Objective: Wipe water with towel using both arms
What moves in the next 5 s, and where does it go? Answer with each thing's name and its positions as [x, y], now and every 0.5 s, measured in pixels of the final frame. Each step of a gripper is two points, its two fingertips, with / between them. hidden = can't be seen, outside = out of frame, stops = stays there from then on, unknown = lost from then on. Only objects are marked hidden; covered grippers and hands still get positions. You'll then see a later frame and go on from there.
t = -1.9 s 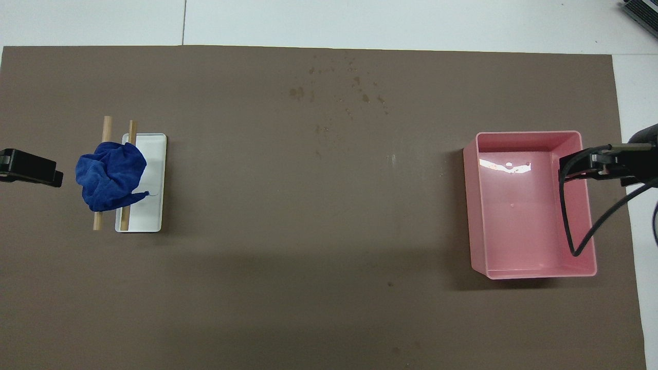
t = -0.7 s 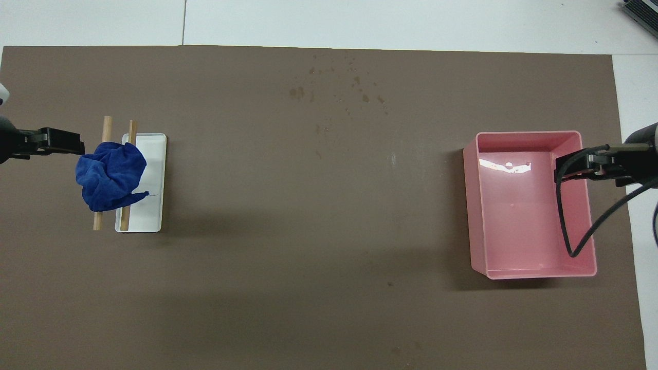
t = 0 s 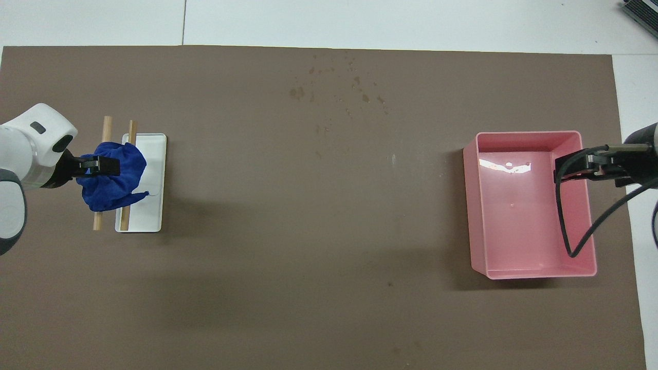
blue towel: [110, 176] [114, 176] [108, 175] [140, 170] [195, 166] [231, 169] [264, 163] [289, 159] [303, 165] stops
robot's left gripper: [111, 171]/[66, 176] [110, 177]/[84, 180] [88, 167]/[79, 168] [121, 158]/[116, 165] [168, 150]/[166, 160] [211, 158]/[209, 168] [245, 152]/[244, 162] [275, 145]/[275, 156] [292, 155]/[291, 166] stops
robot's right gripper: [616, 180]/[557, 177] [615, 182]/[557, 179] [615, 185]/[557, 182] [614, 186]/[556, 183] [613, 187]/[555, 183] [544, 194]/[494, 170] [433, 195]/[408, 142] [352, 188]/[346, 127] [324, 171]/[324, 110] [315, 179]/[313, 122] [307, 166]/[306, 150]

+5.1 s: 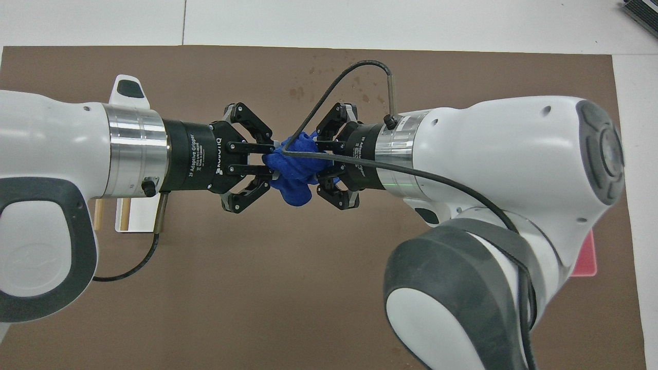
blue towel: [299, 169] [302, 170] [350, 180] [431, 191] [507, 201] [524, 200] [508, 199] [442, 192] [422, 185] [397, 187] [352, 209]
robot's left gripper: [288, 153]/[288, 164] [288, 143]/[287, 175] [241, 116]/[234, 177] [179, 124]/[143, 164] [116, 164]/[58, 175] [80, 178]/[20, 174] [79, 178]/[19, 175] [81, 181]/[21, 178] [79, 181]/[19, 179] stops
robot's right gripper: [307, 165]/[306, 151] [313, 163]/[312, 152] [367, 166]/[364, 156] [441, 181]/[435, 175] [522, 186]/[513, 184] [558, 184]/[549, 183] [528, 185]/[519, 184] [442, 174]/[435, 172] [423, 167]/[416, 166] [383, 176]/[376, 175] [341, 202]/[335, 201]

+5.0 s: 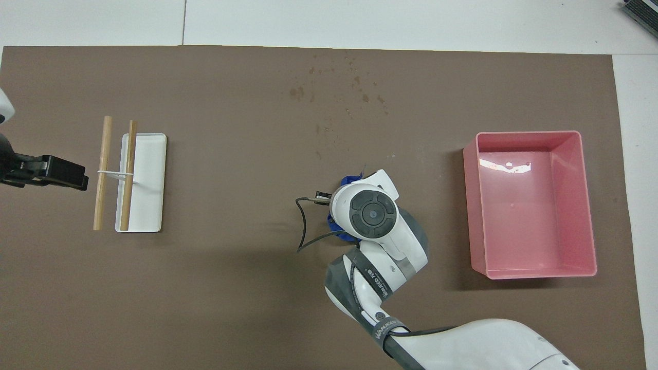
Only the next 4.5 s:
blue towel: [352, 209] [377, 215] [408, 215] [475, 206] [541, 204] [530, 212] [520, 220] [511, 227] stops
robot's right gripper: [341, 202]/[335, 201] [374, 203]/[368, 200] [420, 193]/[413, 190] [501, 191]/[492, 188] [570, 184]/[560, 182] [550, 204]/[542, 202] [555, 216]/[527, 212] [586, 185]/[537, 179] [620, 166]/[564, 158] [642, 181]/[581, 173]

